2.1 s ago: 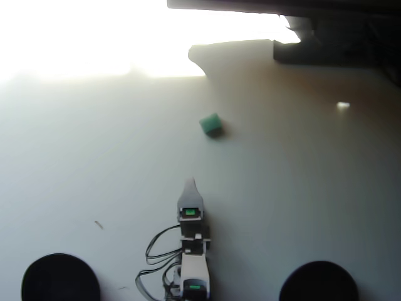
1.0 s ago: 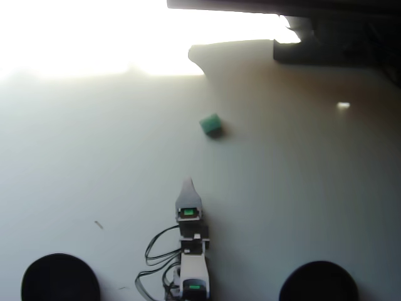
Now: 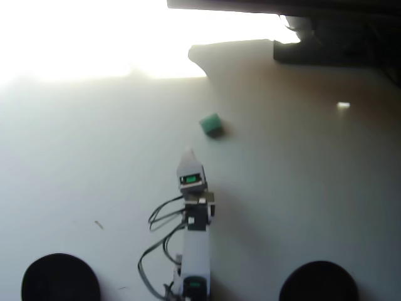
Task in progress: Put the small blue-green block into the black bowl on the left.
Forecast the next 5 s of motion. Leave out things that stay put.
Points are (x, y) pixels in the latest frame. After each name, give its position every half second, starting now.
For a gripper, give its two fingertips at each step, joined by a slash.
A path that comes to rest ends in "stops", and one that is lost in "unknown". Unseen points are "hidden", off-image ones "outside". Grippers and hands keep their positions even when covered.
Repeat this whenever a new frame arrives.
small blue-green block: (211, 124) (211, 124) (211, 124) (203, 124) (195, 123) (175, 129) (109, 182) (72, 250) (66, 279) (70, 281) (73, 283)
gripper: (190, 151)/(193, 173) (198, 132)/(199, 155) (211, 122)/(211, 145) (211, 119)/(212, 139) (209, 131)/(209, 137) (175, 126)/(177, 132) (102, 181)/(108, 185) (75, 247)/(82, 248) (72, 285)/(79, 284) (67, 289)/(74, 288) (51, 281)/(74, 280)

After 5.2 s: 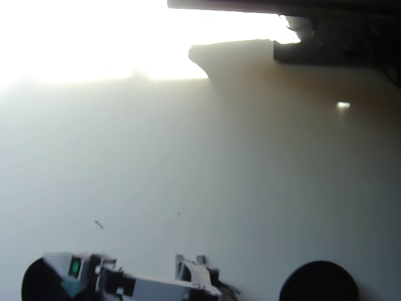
gripper: (57, 251)/(78, 255) (113, 192)/(127, 207) (167, 186)/(171, 205) (190, 195)/(190, 213) (199, 194)/(196, 214) (202, 192)/(198, 212) (205, 176)/(200, 194) (194, 175)/(193, 193) stops

